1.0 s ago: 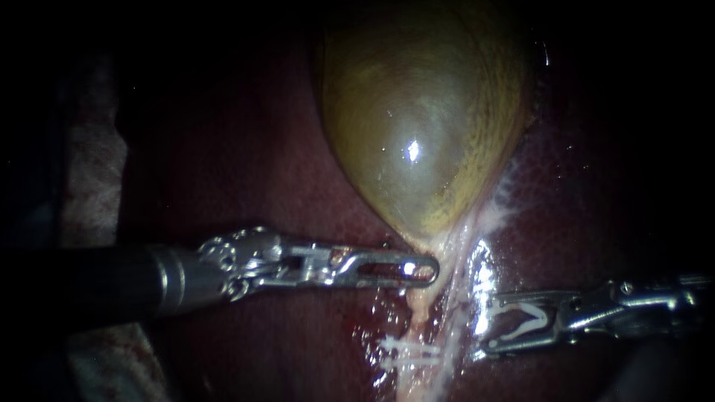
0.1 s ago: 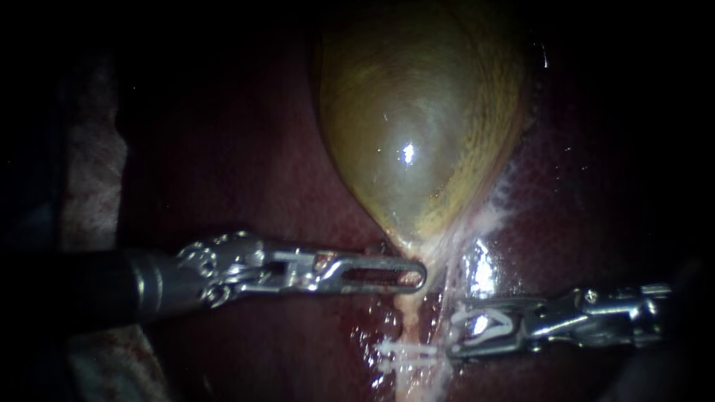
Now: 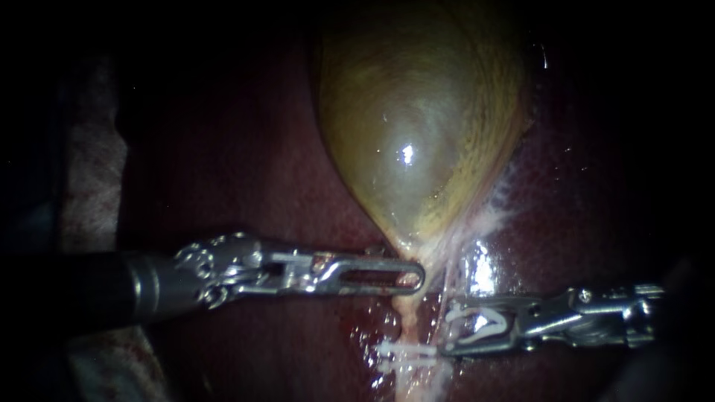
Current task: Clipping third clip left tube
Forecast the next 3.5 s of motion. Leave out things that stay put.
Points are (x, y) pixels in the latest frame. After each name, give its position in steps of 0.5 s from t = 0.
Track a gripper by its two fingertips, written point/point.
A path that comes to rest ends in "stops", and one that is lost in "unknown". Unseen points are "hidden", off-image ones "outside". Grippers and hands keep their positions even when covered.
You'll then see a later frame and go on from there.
white surgical clip: (477, 326) (452, 318) (422, 322) (410, 323) (392, 323) (381, 322) (377, 320) (373, 319)
left gripper: (425, 276)/(421, 280) (400, 280)/(397, 286) (388, 283)/(384, 288) stops
right gripper: (446, 306)/(437, 354) (422, 297)/(409, 343) (394, 304)/(381, 345) (390, 304)/(371, 347) (378, 304)/(355, 343) (366, 307)/(346, 337) (355, 309)/(342, 332) (345, 312)/(339, 326)

